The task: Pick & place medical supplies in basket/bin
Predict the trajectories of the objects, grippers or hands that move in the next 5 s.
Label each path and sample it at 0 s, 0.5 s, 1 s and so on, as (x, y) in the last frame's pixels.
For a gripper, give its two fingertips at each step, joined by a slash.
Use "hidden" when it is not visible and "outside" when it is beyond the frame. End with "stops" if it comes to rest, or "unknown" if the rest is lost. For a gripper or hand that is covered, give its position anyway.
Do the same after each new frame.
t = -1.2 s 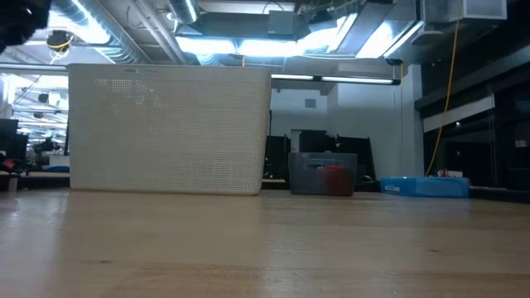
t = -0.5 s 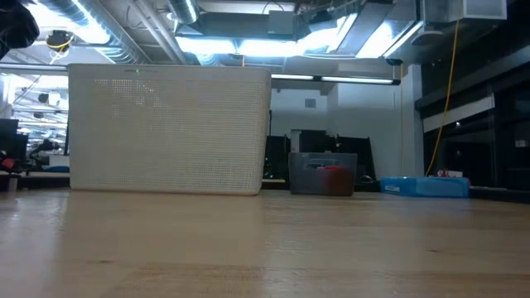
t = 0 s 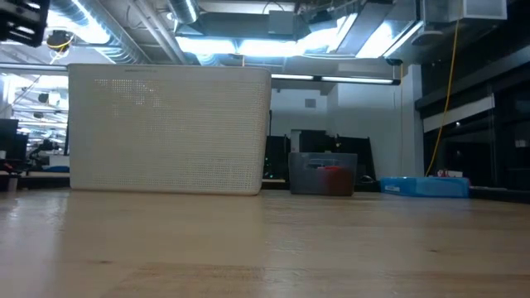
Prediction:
robot's left gripper: outside (60, 45)/(1, 16) (93, 46)/(53, 25) (88, 58)/(56, 42) (105, 75)/(80, 64) (120, 96)/(103, 94) (127, 95)/(115, 93) (125, 87)/(111, 85) (128, 77)/(114, 75) stops
robot's right gripper: outside outside outside outside/(462, 22) (485, 49)/(450, 68) (475, 60)/(443, 76) outside/(477, 33) (510, 19)/(465, 44) stops

